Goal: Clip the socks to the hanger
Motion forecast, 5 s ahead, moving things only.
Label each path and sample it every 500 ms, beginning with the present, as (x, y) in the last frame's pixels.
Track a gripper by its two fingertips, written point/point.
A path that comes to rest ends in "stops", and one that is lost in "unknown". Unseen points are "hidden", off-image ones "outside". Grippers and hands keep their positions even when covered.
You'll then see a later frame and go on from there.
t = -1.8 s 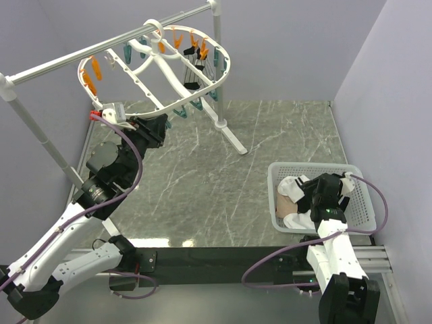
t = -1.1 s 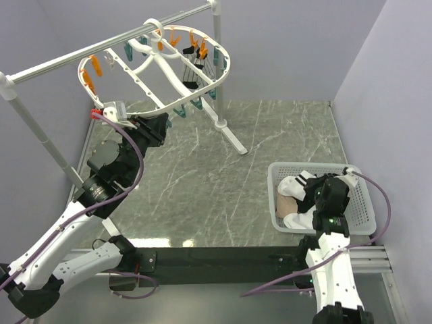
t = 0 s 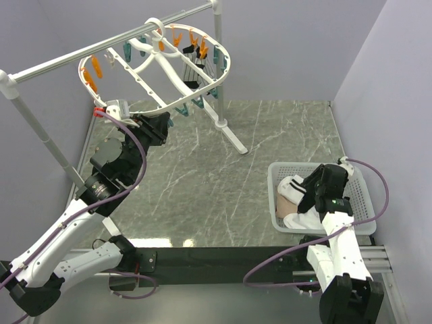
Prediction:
white sock with black cuff stripes: (292, 189) (292, 189) (292, 189) (292, 188) (292, 183) (273, 169) (240, 154) (211, 143) (199, 145) (193, 146) (191, 146)
white oval clip hanger: (154, 72) (154, 72) (155, 72) (155, 73) (155, 73) (157, 72) (159, 73) (161, 75) (162, 77) stops
robot's left gripper: (162, 113)/(167, 113) (162, 113)/(167, 113) (160, 113)/(165, 113) (160, 113)/(165, 113) (160, 113)/(166, 113) (166, 110)/(171, 110) (169, 108)/(174, 108) (171, 109)/(176, 110) stops
robot's right gripper: (306, 179)/(314, 186) (305, 181)/(312, 188) (303, 183)/(310, 189) (307, 183)/(307, 183) (302, 172)/(302, 172) (275, 151)/(275, 151) (238, 134)/(238, 134) (204, 122)/(204, 122) (192, 122)/(192, 122) (186, 126)/(186, 126) (185, 124)/(185, 124)

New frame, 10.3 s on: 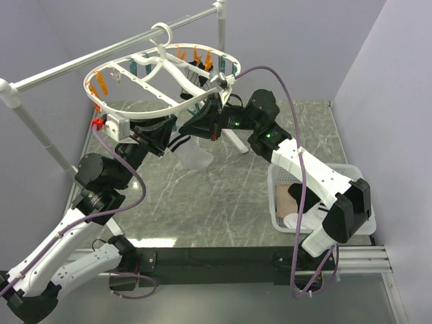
white sock with black cuff stripes: (188, 146) (188, 145) (188, 146) (188, 146) (189, 145) (191, 144) (191, 139) (191, 133) (195, 131) (199, 131) (199, 131)
white oval clip hanger: (162, 82) (158, 83) (156, 83) (158, 82) (161, 82) (161, 82) (160, 80) (158, 78) (155, 76) stops
robot's left gripper: (170, 113)/(175, 116) (169, 114)/(175, 117) (170, 114)/(175, 117) (172, 114)/(177, 117) (172, 113)/(178, 116) (172, 115)/(177, 118) (170, 115)/(178, 120) (165, 116)/(182, 124) (144, 115)/(162, 115) (142, 117)/(160, 114) (151, 112)/(167, 111)
robot's right gripper: (179, 129)/(179, 129) (178, 127)/(178, 127) (177, 127)/(177, 127) (177, 128)/(177, 128) (178, 126)/(178, 126) (179, 123)/(179, 123) (178, 117)/(178, 117) (178, 111)/(178, 111) (185, 107)/(185, 107) (193, 100)/(193, 100) (193, 101)/(193, 101)

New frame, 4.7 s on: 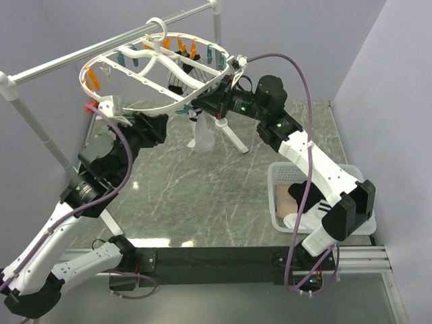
white sock with black cuff stripes: (200, 131) (199, 132) (198, 132) (165, 140) (179, 136) (183, 137) (182, 138) (181, 140) (179, 144) (175, 148) (177, 148)
white oval clip hanger: (155, 75) (155, 75) (156, 73) (157, 74) (156, 74) (155, 74) (156, 74) (157, 76) (155, 80) (148, 86) (146, 86)
robot's left gripper: (149, 117)/(165, 115) (147, 111)/(163, 110) (151, 110)/(156, 110) (156, 108)/(160, 108) (163, 109)/(166, 109) (163, 110)/(167, 110) (162, 111)/(165, 110) (152, 115)/(165, 115) (150, 123)/(165, 129) (148, 131)/(160, 139) (148, 127)/(159, 135)
robot's right gripper: (193, 101)/(193, 101) (193, 100)/(193, 100) (193, 104)/(194, 103) (208, 122)/(212, 110) (180, 139)/(184, 124) (169, 129)/(174, 116) (163, 128)/(166, 120) (161, 128)/(161, 127) (162, 133)/(162, 131) (161, 138)/(160, 136) (159, 140)/(159, 138)

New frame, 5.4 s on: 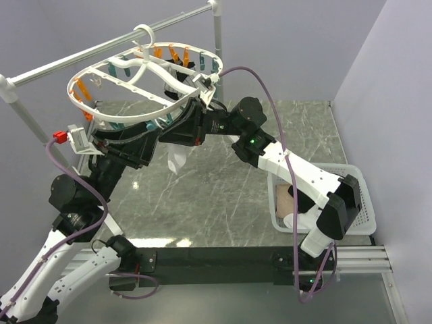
white sock with black cuff stripes: (175, 147) (177, 144) (176, 143) (175, 143) (175, 143) (175, 144) (175, 140) (174, 133) (179, 140) (171, 142) (170, 140)
white oval clip hanger: (145, 84) (144, 84) (144, 82) (144, 82) (143, 81) (142, 81) (145, 79) (153, 76) (156, 75) stops
robot's left gripper: (150, 121)/(160, 126) (151, 119)/(159, 123) (151, 120)/(161, 123) (152, 124)/(160, 126) (150, 123)/(159, 125) (149, 122)/(157, 124) (151, 121)/(157, 122) (155, 114)/(161, 115) (151, 117)/(156, 117) (143, 120)/(148, 120) (148, 119)/(153, 121)
robot's right gripper: (158, 137)/(158, 135) (158, 136)/(157, 135) (156, 136)/(156, 134) (155, 135)/(155, 134) (155, 136)/(155, 135) (155, 136)/(155, 135) (155, 136)/(155, 134) (172, 145)/(177, 134) (201, 136)/(213, 125) (186, 146)/(192, 130) (154, 146)/(157, 131)

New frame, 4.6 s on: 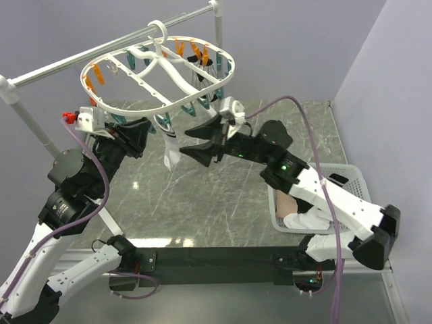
white oval clip hanger: (157, 78) (157, 77) (156, 76) (154, 76) (146, 76) (137, 78) (131, 77) (135, 76) (149, 76) (155, 75) (155, 75)
robot's left gripper: (144, 120)/(149, 120) (148, 119)/(153, 120) (147, 115)/(152, 117) (128, 116)/(147, 118) (140, 118)/(158, 119) (145, 115)/(160, 116) (153, 113)/(160, 114) (152, 112)/(157, 112) (152, 111)/(158, 111) (150, 111)/(156, 110) (149, 111)/(154, 110)
robot's right gripper: (179, 148)/(184, 132) (153, 144)/(156, 130) (143, 130)/(145, 122) (145, 129)/(147, 122) (147, 136)/(147, 130) (146, 137)/(146, 132) (147, 137)/(146, 131) (152, 140)/(154, 129) (153, 139)/(158, 125) (147, 141)/(156, 128) (152, 134)/(162, 123)

